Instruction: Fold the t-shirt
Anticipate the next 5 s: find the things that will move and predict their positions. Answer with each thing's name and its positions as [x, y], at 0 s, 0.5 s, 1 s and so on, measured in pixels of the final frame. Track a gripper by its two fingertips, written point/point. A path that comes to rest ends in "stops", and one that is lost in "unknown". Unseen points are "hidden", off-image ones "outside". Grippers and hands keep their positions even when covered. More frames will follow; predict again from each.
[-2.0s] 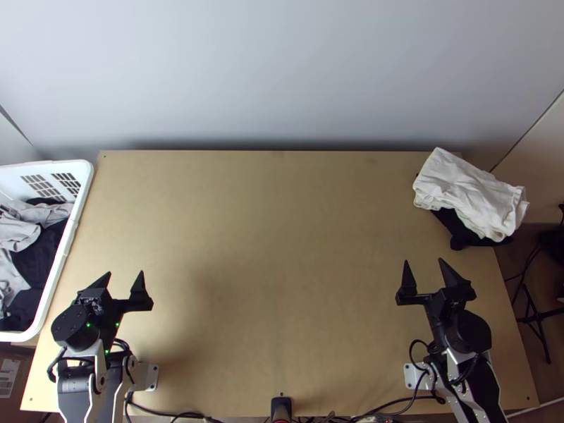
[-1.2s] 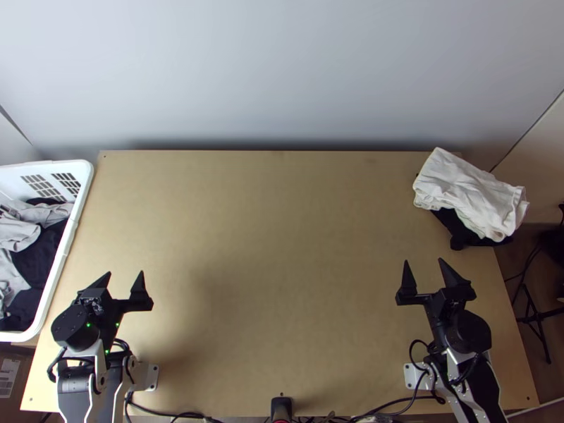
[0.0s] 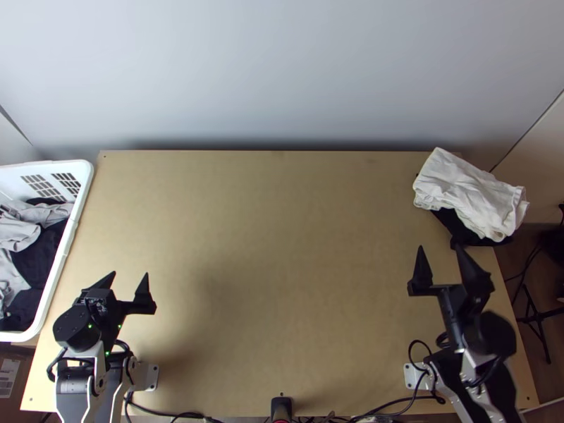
robot's left gripper: [115, 273]/[149, 275] [99, 268]/[135, 268] [51, 272]/[90, 261] [1, 254]/[36, 233] outside/[13, 216] outside/[18, 226] outside/[19, 230] [2, 251]/[21, 236] [4, 243]/[4, 243] outside outside
robot's right gripper: [416, 246]/[455, 244] [425, 220]/[467, 220] [426, 212]/[470, 212] [426, 211]/[470, 211] [422, 214]/[465, 212] [414, 225]/[455, 220] [415, 238]/[455, 232] [418, 249]/[458, 241] [418, 252]/[457, 244] [420, 248]/[460, 240] [423, 246]/[464, 236]

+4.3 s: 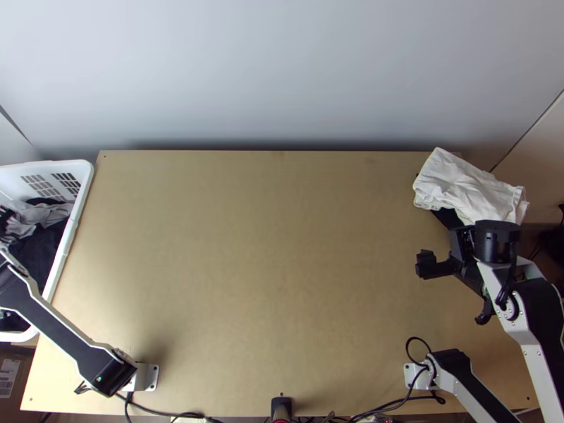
gray t-shirt: [16, 234] [16, 239] [17, 244] [18, 249] [33, 257] [60, 263] [94, 268] [127, 272] [154, 270] [220, 267] [270, 261]
robot's left gripper: outside outside outside outside outside outside outside [118, 177]/[118, 177] [228, 168]/[228, 168] [334, 146]/[334, 146] [388, 156]/[388, 156]
robot's right gripper: [419, 251]/[458, 243] [423, 245]/[464, 236] [422, 249]/[464, 237] [420, 261]/[461, 244] [424, 265]/[465, 249] [428, 262]/[470, 251] [428, 261]/[470, 252] stops

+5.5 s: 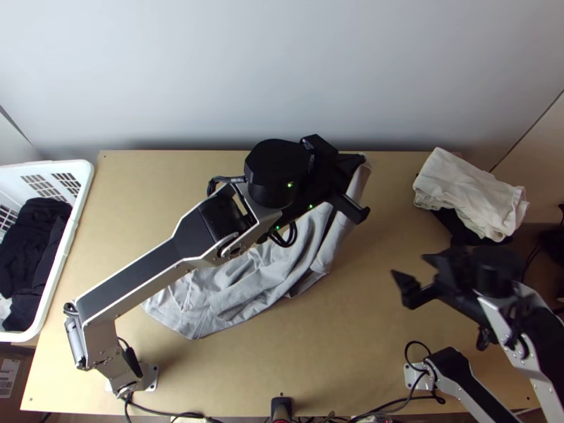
gray t-shirt: [264, 260] [261, 259] [261, 259] [264, 249] [305, 207] [317, 148] [275, 150] [233, 151] [264, 176] [295, 199] [298, 219]
robot's left gripper: [364, 155]/[364, 155] [356, 150]/[356, 150] [355, 147]/[355, 147] [312, 114]/[312, 114] [252, 89]/[252, 89] [170, 37]/[170, 37] outside outside [155, 32]/[155, 32] [235, 63]/[235, 63] [247, 97]/[272, 110]
robot's right gripper: [387, 273]/[419, 256] [329, 273]/[354, 248] [314, 261]/[322, 252] [343, 231]/[344, 230] [376, 171]/[377, 170] [417, 116]/[418, 115] [438, 63]/[439, 62] [365, 72]/[366, 71] [347, 124]/[347, 123] [370, 143]/[371, 142] [369, 160]/[369, 159]

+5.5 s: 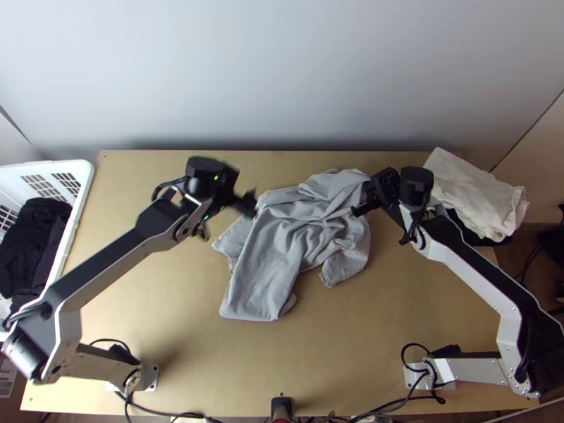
gray t-shirt: [295, 239] [295, 239] [295, 239] [295, 239] [294, 238] [281, 233] [263, 220] [259, 214] stops
robot's left gripper: [226, 175]/[253, 192] [200, 230]/[223, 244] [204, 241]/[219, 250] [214, 249]/[216, 251] [214, 235]/[214, 235] [185, 181]/[185, 181] [157, 136]/[157, 136] [156, 126]/[164, 127] [179, 151]/[204, 152] [182, 215]/[207, 223] [174, 269]/[199, 280]
robot's right gripper: [366, 178]/[366, 178] [362, 189]/[363, 188] [360, 194]/[360, 193] [360, 194]/[360, 194] [360, 193]/[360, 193] [357, 189]/[357, 189] [349, 187]/[349, 187] [337, 169]/[338, 169] [323, 177]/[348, 164] [333, 204]/[361, 189] [332, 271]/[355, 249]

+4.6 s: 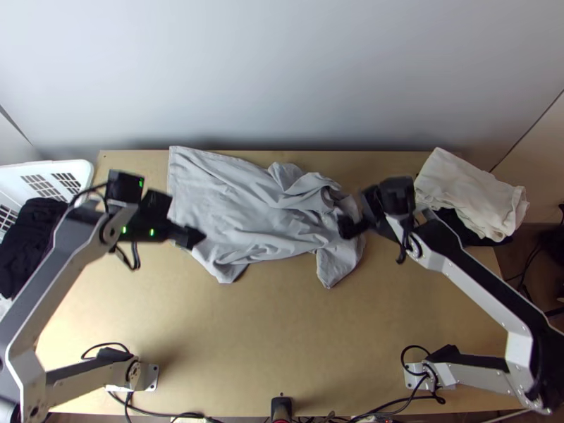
gray t-shirt: [260, 216] [260, 216] [260, 216] [259, 215] [258, 214] [257, 213] [262, 208] [271, 202] stops
robot's left gripper: [180, 229]/[205, 238] [173, 275]/[197, 285] [168, 286]/[193, 295] [173, 281]/[197, 290] [189, 270]/[213, 278] [211, 266]/[223, 269] [217, 239]/[217, 239] [238, 188]/[238, 188] [240, 180]/[261, 184] [223, 188]/[246, 193] [212, 187]/[233, 198]
robot's right gripper: [335, 215]/[363, 199] [330, 280]/[352, 256] [320, 296]/[336, 273] [327, 277]/[328, 275] [330, 256]/[330, 256] [339, 248]/[340, 247] [344, 246]/[345, 245] [354, 249]/[354, 248] [361, 256]/[361, 255] stops

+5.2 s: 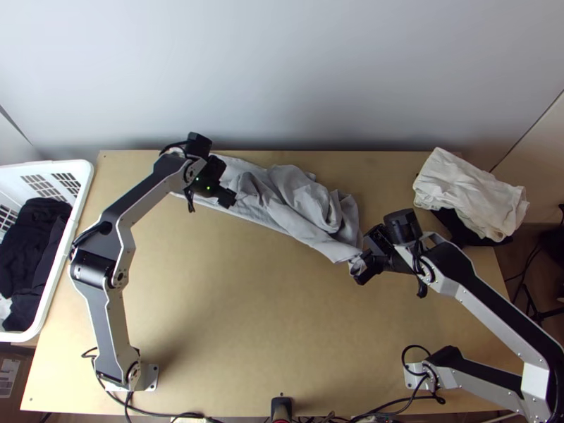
gray t-shirt: [276, 202] [276, 202] [266, 213] [257, 224] [250, 240] [250, 252] stops
robot's left gripper: [214, 190]/[232, 201] [225, 201]/[227, 202] [213, 192]/[213, 192] [163, 205]/[163, 205] [140, 262]/[140, 262] [155, 291]/[155, 291] [157, 263]/[157, 263] [146, 274]/[171, 285] [143, 293]/[168, 306] [153, 294]/[171, 303] [161, 297]/[174, 304]
robot's right gripper: [360, 256]/[361, 256] [361, 255]/[362, 254] [364, 248]/[364, 248] [369, 240]/[370, 239] [375, 281]/[376, 281] [375, 298]/[376, 297] [375, 300]/[375, 299] [375, 298]/[375, 298] [369, 294]/[370, 293] [369, 291]/[369, 290] [369, 288]/[369, 287]

